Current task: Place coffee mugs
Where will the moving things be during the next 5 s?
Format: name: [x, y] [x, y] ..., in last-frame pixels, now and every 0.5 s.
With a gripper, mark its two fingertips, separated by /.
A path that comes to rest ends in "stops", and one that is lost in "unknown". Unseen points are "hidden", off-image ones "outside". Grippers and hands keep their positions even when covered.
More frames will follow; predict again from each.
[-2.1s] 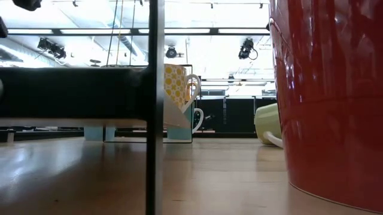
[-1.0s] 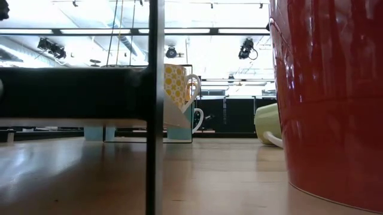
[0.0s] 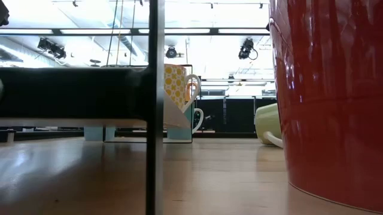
yellow mug with white handle: hidden hidden hidden [61, 17] [73, 31] [92, 58] [92, 67] [94, 69] [100, 72] stops
left gripper: outside outside outside outside outside [83, 39]/[89, 41] [81, 50]/[87, 51] [81, 52]/[87, 53] [81, 54]/[87, 55] [76, 45]/[84, 50] [69, 29]/[76, 33]

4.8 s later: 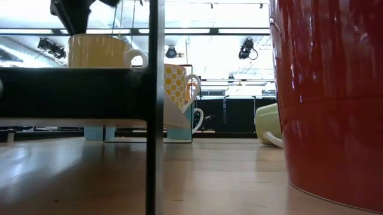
light green mug with white handle: [280, 123] [280, 123] [280, 123] [280, 123] [281, 123] [277, 123] [272, 117] [266, 109] [276, 99] [287, 93] hidden
left gripper: [73, 39]/[82, 46] [64, 14]/[68, 13] [63, 11]/[69, 9] stops

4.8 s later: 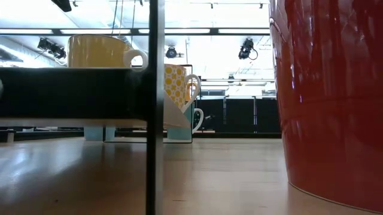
right gripper: outside outside outside [278, 81]/[290, 79] [265, 74]/[275, 72] [277, 65]/[294, 64] [284, 66]/[302, 66] [286, 75]/[301, 75] [286, 78]/[298, 78] [287, 78]/[295, 78] [279, 65]/[285, 65]

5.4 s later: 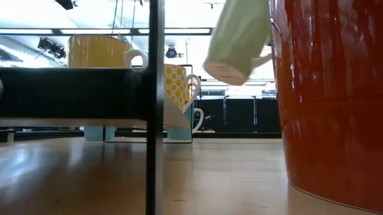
light green mug with white handle: [244, 35] [202, 52] [193, 65] [184, 70] [178, 72] [175, 73] [172, 75] stops
right gripper: [245, 9]/[250, 11] [204, 30]/[209, 32] [195, 44]/[199, 46] [185, 50]/[190, 52] [180, 52]/[185, 54] [177, 52]/[182, 54] [175, 53]/[180, 55] [173, 53]/[179, 56] [162, 44]/[174, 54] [174, 30]/[177, 37] [186, 47]/[193, 48]

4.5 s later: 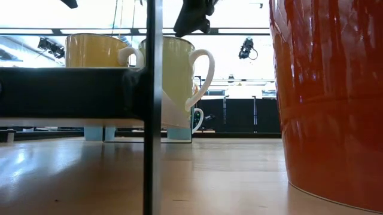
orange faceted mug: [178, 100] [178, 100] [178, 100] [178, 100] [178, 100] [178, 100] [178, 100] hidden hidden hidden [144, 2]
right gripper: [174, 30]/[177, 37] [186, 47]/[193, 48] [198, 63]/[210, 59] [187, 76]/[198, 73] [186, 82]/[196, 79] [193, 86]/[197, 84] [193, 85]/[197, 84] [191, 81]/[194, 80] [189, 79]/[193, 78] outside outside

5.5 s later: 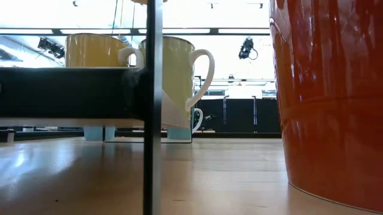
orange faceted mug: [148, 0] [147, 13] [145, 41] [147, 61] stops
right gripper: outside outside [181, 6]/[189, 17] [179, 35]/[187, 44] [178, 40]/[186, 49] [178, 42]/[187, 51] [185, 26]/[192, 38] [194, 2]/[199, 16] outside outside outside

